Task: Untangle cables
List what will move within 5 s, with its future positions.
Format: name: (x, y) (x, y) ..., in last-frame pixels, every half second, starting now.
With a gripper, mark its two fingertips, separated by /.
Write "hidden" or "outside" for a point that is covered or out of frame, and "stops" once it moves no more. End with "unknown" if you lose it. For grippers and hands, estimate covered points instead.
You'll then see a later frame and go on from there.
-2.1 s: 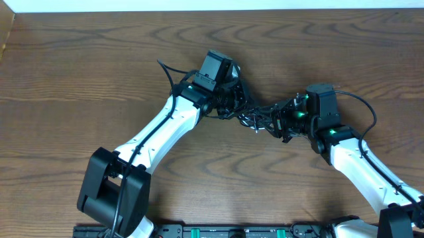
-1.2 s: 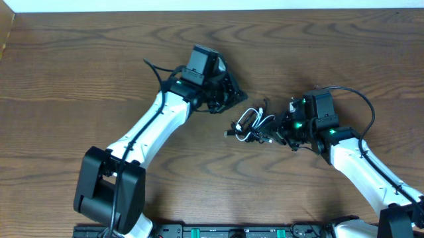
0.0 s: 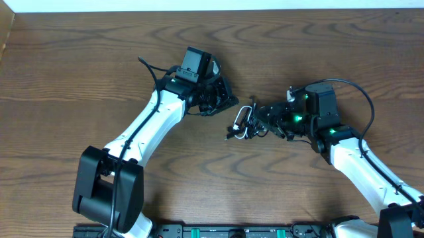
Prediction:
black cable: (250, 126) (254, 126) (253, 126) (253, 126) (253, 126) (253, 125) (253, 123) (248, 120) (243, 118) (246, 120) (247, 123)
robot's left gripper: (237, 101)/(238, 100) (232, 112)/(233, 112) (242, 123)/(245, 120) (247, 127)/(254, 120) (251, 130)/(260, 121) (252, 128)/(259, 122) (255, 124)/(256, 123) (247, 114)/(248, 113) (240, 107)/(240, 107) (247, 112)/(248, 112) (249, 114)/(250, 113)
robot's right gripper: (254, 113)/(259, 120) (263, 122)/(265, 124) (263, 120)/(263, 120) (263, 119)/(263, 119) (263, 119)/(263, 119) (263, 119)/(263, 119) (263, 117)/(263, 117) (266, 127)/(266, 127) (266, 127)/(272, 132) (258, 120)/(263, 127) (253, 117)/(257, 126)

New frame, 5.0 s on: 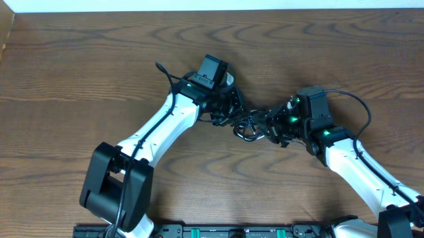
black cable: (247, 123) (250, 122) (254, 122) (254, 122) (253, 121) (252, 122) (252, 121) (252, 119) (250, 118) (253, 122) (257, 124)
robot's left gripper: (249, 114)/(250, 113) (254, 114)/(255, 114) (252, 110)/(253, 110) (243, 119)/(252, 113) (243, 124)/(253, 117) (249, 121)/(253, 117) (248, 118)/(249, 118) (238, 114)/(239, 113) (217, 117)/(236, 102) (215, 118)/(236, 108) (216, 115)/(237, 105)
robot's right gripper: (253, 117)/(257, 126) (256, 119)/(256, 119) (261, 130)/(261, 130) (260, 125)/(260, 125) (254, 120)/(254, 120) (254, 120)/(254, 120) (255, 121)/(255, 121) (257, 128)/(257, 128) (260, 125)/(260, 125) (257, 117)/(257, 117) (261, 107)/(261, 107)

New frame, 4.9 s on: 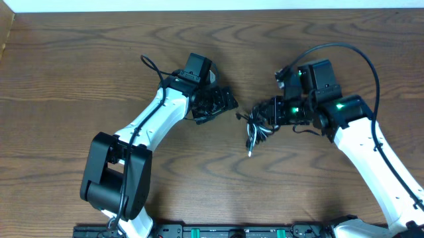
black cable: (257, 126) (257, 117) (260, 114) (262, 116) (270, 127) (286, 144) (289, 153) (289, 153) (285, 152) (265, 142) (243, 125)
white cable: (255, 132) (254, 123) (256, 119) (258, 121) (264, 130) (277, 144) (281, 149) (281, 149) (278, 150) (260, 142) (240, 124)
robot's left gripper: (216, 114)/(237, 104) (215, 115)/(237, 106) (217, 118)/(239, 108) (217, 118)/(240, 109) (217, 118)/(240, 109) (217, 118)/(240, 109) (219, 117)/(245, 113) (257, 131)/(285, 136) (270, 142)/(298, 146) (263, 133)/(265, 133) (238, 109)/(239, 109)
robot's right gripper: (261, 112)/(261, 112) (263, 100)/(263, 100) (261, 101)/(261, 101) (264, 100)/(264, 100) (259, 107)/(271, 104) (273, 111)/(299, 111) (309, 111)/(341, 123) (332, 103)/(361, 122) (330, 103)/(359, 121) (314, 104)/(341, 118) (274, 114)/(293, 114)

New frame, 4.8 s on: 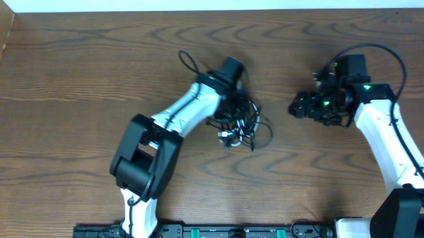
black cable: (242, 127) (243, 122) (244, 117) (248, 110) (262, 102) (270, 101) (258, 100) (251, 102) (248, 105) (246, 103) (238, 101)
white cable: (240, 127) (240, 121) (240, 115) (242, 108) (249, 102) (248, 103) (230, 102) (217, 104) (197, 109) (187, 114) (174, 114)
robot's left gripper: (244, 116)/(245, 116) (235, 106)/(236, 105) (238, 107)/(238, 106) (238, 107)/(239, 107) (240, 109)/(240, 109) (237, 111)/(238, 111) (218, 110)/(219, 109) (209, 109)/(209, 109) (187, 112)/(188, 112) (167, 119)/(168, 119) (156, 119)/(157, 118)
robot's right gripper: (288, 110)/(311, 115) (265, 119)/(282, 117) (254, 125)/(256, 124) (279, 104)/(279, 104) (306, 91)/(306, 91) (332, 89)/(332, 89) (344, 90)/(344, 90) (347, 88)/(347, 88) (364, 89)/(364, 89) (394, 90)/(394, 90) (380, 69)/(389, 75)

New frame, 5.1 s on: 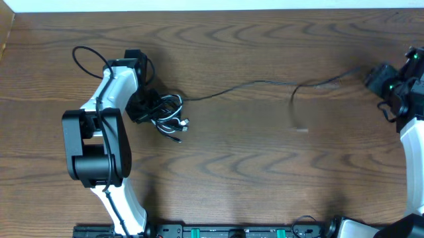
black cable: (235, 100) (235, 97) (235, 97) (235, 97) (235, 97) (235, 97) (235, 97) (235, 97) (235, 98) (246, 96) (261, 92)
white cable: (170, 114) (172, 111) (173, 110) (177, 111) (178, 111) (178, 111) (178, 111) (180, 111) (185, 110) (203, 105) (225, 99)
robot's left gripper: (152, 119)/(154, 118) (154, 121)/(170, 113) (152, 103)/(170, 94) (151, 119)/(164, 110) (150, 124)/(163, 115) (148, 123)/(159, 115) stops
robot's right gripper: (371, 71)/(391, 85) (338, 74)/(368, 88) (296, 78)/(324, 85) (264, 83)/(278, 86) (225, 88)/(241, 93) (203, 91)/(219, 93) (208, 83)/(226, 88) (217, 87)/(217, 87) (230, 78)/(230, 78) (262, 68)/(262, 68) (283, 55)/(283, 55)

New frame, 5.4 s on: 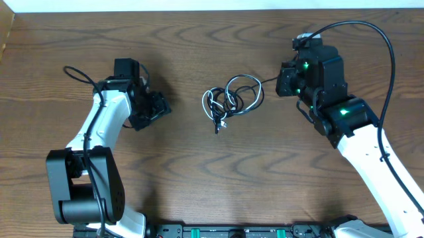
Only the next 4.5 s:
black cable: (264, 93) (270, 94) (273, 94) (268, 97) (263, 101) (256, 107) (247, 114) (242, 115) (237, 114) (233, 114)
white cable: (230, 100) (233, 102) (241, 104) (221, 108) (178, 111) (135, 111) (138, 108) (152, 102) (167, 95) (183, 87)
robot's left gripper: (154, 120)/(172, 109) (183, 107)/(200, 98) (206, 112)/(218, 107) (177, 117)/(178, 116) (124, 130)/(125, 129) (112, 135)/(113, 134) (118, 129)/(119, 127) (147, 114)/(155, 105) (171, 113)/(181, 107) (169, 113)/(181, 107)
robot's right gripper: (285, 66)/(285, 66) (297, 71)/(297, 71) (301, 78)/(301, 78) (334, 83)/(334, 83) (364, 89)/(364, 89) (388, 79)/(388, 79) (363, 87)/(379, 105) (307, 96)/(332, 106) (272, 103)/(298, 102) (254, 88)/(282, 83)

